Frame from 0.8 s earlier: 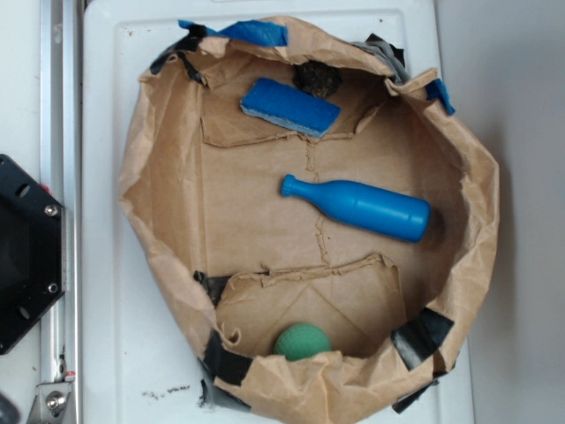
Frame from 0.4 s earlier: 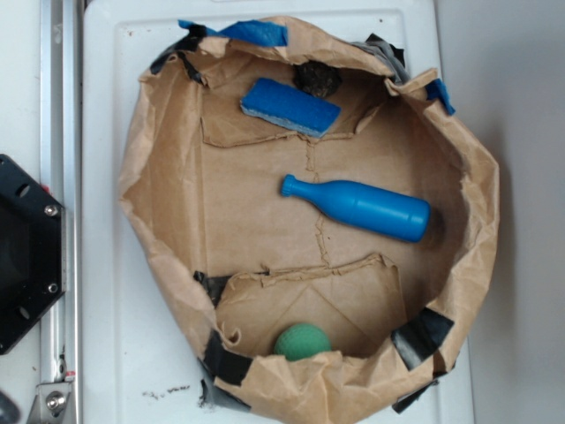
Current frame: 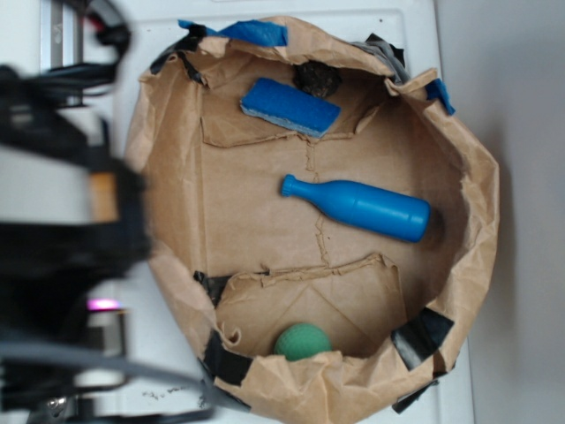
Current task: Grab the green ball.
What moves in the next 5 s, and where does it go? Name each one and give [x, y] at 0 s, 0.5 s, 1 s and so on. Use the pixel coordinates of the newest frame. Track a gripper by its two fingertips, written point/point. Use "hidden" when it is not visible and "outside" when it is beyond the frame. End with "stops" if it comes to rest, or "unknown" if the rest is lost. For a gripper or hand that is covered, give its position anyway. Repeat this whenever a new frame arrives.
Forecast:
black robot gripper: [99, 302]/[99, 216] [142, 295]/[164, 221] [185, 288]/[229, 226] [259, 256]/[319, 210] [351, 189]/[409, 163] [299, 200]/[368, 210] [300, 260]/[365, 269] [294, 257]/[354, 267] [292, 256]/[351, 267] [287, 268]/[348, 276] [278, 287]/[341, 292]

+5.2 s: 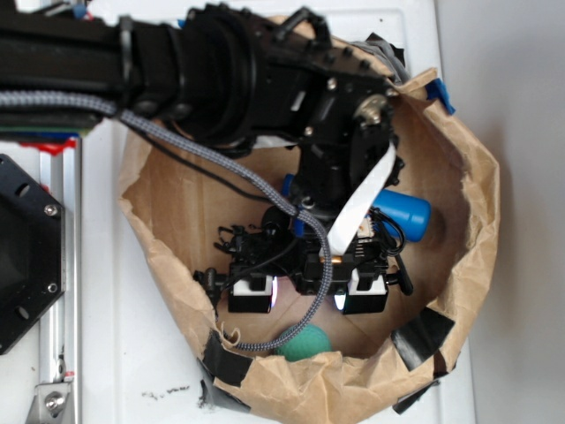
green ball: [302, 349] [302, 351] [304, 351] [311, 350] [317, 348] [326, 335] [316, 270] [284, 235] [263, 220] [276, 228] [283, 233]
blue plastic bottle: [361, 208] [361, 208] [361, 208] [361, 208] [361, 208] [361, 208] hidden [365, 165] stops
black robot gripper: [275, 295]/[339, 298] [270, 316]/[335, 318] [273, 328]/[332, 329] [289, 328]/[331, 326] [305, 327]/[331, 324] [320, 314]/[339, 309] [305, 251]/[327, 247] [272, 217]/[296, 212] [245, 209]/[268, 196] [252, 222]/[280, 203] [257, 229]/[287, 207]

